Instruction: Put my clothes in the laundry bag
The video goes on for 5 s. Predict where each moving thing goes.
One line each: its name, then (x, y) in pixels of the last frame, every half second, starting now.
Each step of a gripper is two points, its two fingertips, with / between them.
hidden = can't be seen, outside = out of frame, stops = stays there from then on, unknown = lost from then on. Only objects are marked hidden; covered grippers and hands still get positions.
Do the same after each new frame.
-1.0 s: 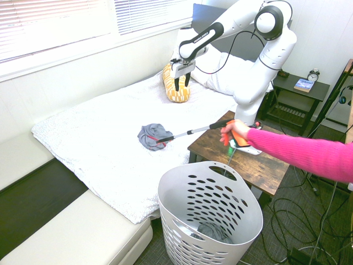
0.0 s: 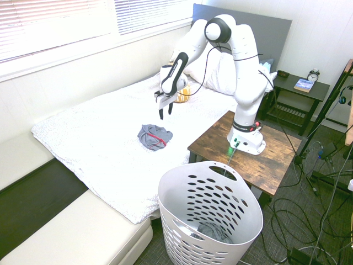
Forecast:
gray shirt with red trim: (154, 137) (154, 137) (154, 137) (155, 137) (156, 136) (156, 135) (158, 129) (162, 121) (169, 127) (177, 133) (187, 148)
robot gripper: (162, 119)/(169, 114) (152, 133)/(160, 128) (152, 136)/(159, 131) (153, 136)/(158, 132) (155, 135)/(157, 134) (155, 131)/(157, 130) (157, 118)/(158, 116) (161, 104)/(162, 102) (170, 108)/(171, 107) (179, 113)/(180, 112) (191, 130)/(191, 129)

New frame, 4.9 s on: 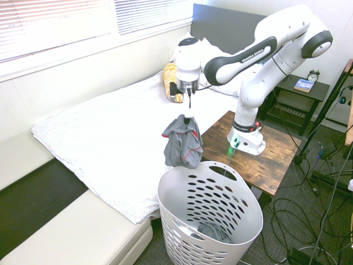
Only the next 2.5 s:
gray shirt with red trim: (184, 142) (206, 179) (214, 198) (205, 210) (199, 226) (199, 229)
robot gripper: (186, 124)/(187, 123) (218, 167)/(217, 165) (226, 184)/(224, 182) (215, 208)/(209, 197) (202, 220)/(194, 204) (180, 166)/(179, 152)

